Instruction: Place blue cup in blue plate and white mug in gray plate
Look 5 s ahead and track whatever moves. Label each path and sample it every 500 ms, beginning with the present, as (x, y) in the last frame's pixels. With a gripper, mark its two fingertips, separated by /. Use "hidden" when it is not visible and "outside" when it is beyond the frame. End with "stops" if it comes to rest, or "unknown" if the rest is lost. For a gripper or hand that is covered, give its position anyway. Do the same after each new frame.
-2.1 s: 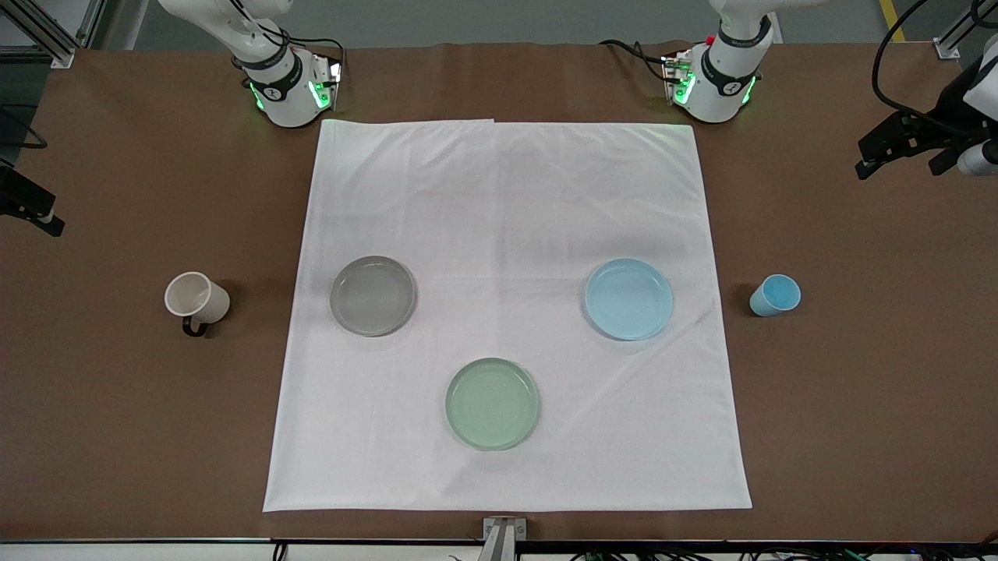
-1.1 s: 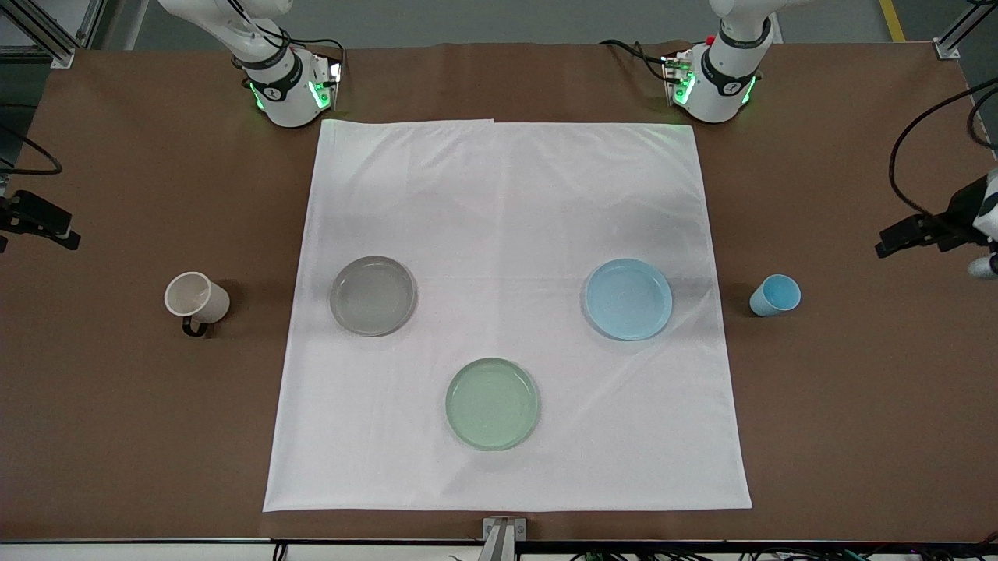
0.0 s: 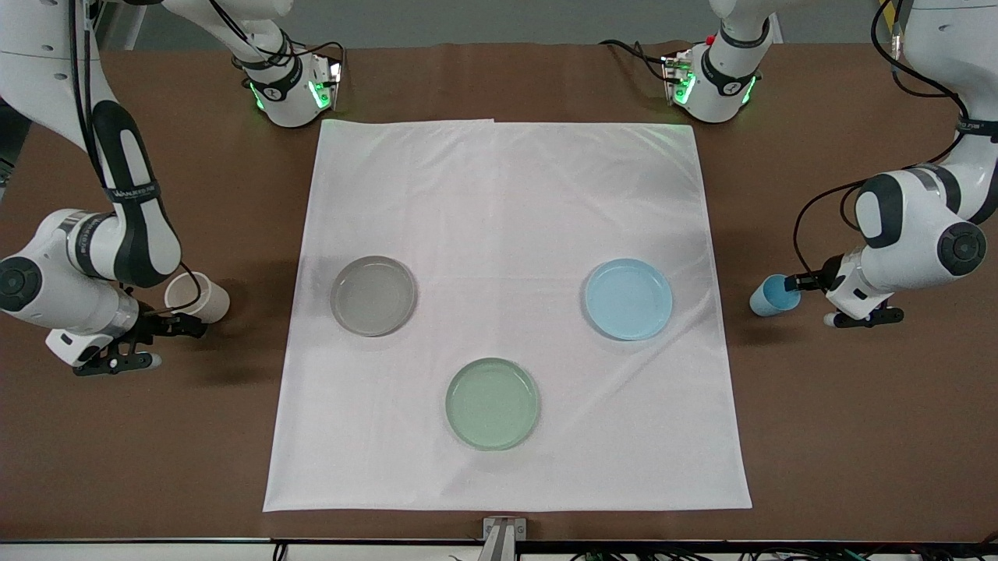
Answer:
blue cup: (775, 295) (774, 295) (714, 288) (637, 279) (626, 274) (634, 270) stops
white mug with black handle: (197, 301) (197, 301) (197, 301) (197, 301) (190, 295) (181, 287) (283, 281) (350, 282) (365, 289) stops
robot's left gripper: (787, 287)/(810, 285) (791, 293)/(793, 293) (717, 284)/(719, 283) (636, 270)/(638, 269) (635, 294)/(657, 284) (756, 298)/(809, 281) (828, 277)/(891, 262) (848, 246)/(913, 230) (862, 210)/(931, 200) (839, 168)/(906, 163) (840, 165)/(907, 161)
robot's right gripper: (151, 340)/(196, 334) (169, 336)/(210, 330) (177, 333)/(208, 328) (188, 333)/(206, 330) (190, 334)/(199, 333) (183, 324)/(192, 323) (294, 314)/(304, 313) (343, 319)/(352, 319) (358, 320)/(367, 320) (353, 319)/(370, 319) (298, 285)/(343, 288)

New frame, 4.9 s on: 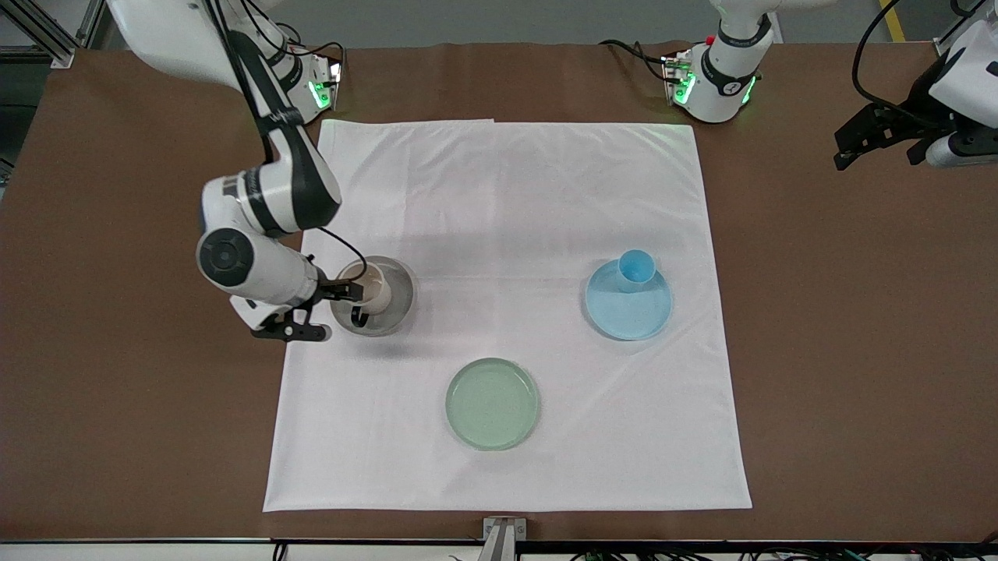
robot's left gripper: (840, 164)/(907, 160) (840, 166)/(906, 162) (839, 166)/(906, 162) (837, 167)/(904, 163) (830, 166)/(897, 163) (835, 168)/(903, 165) (836, 168)/(904, 165) (834, 172)/(901, 168) (832, 179)/(899, 176) stops
robot's right gripper: (313, 295)/(355, 297) (194, 231)/(246, 235) (107, 226)/(160, 225) (44, 229)/(108, 229) outside/(70, 226) stops

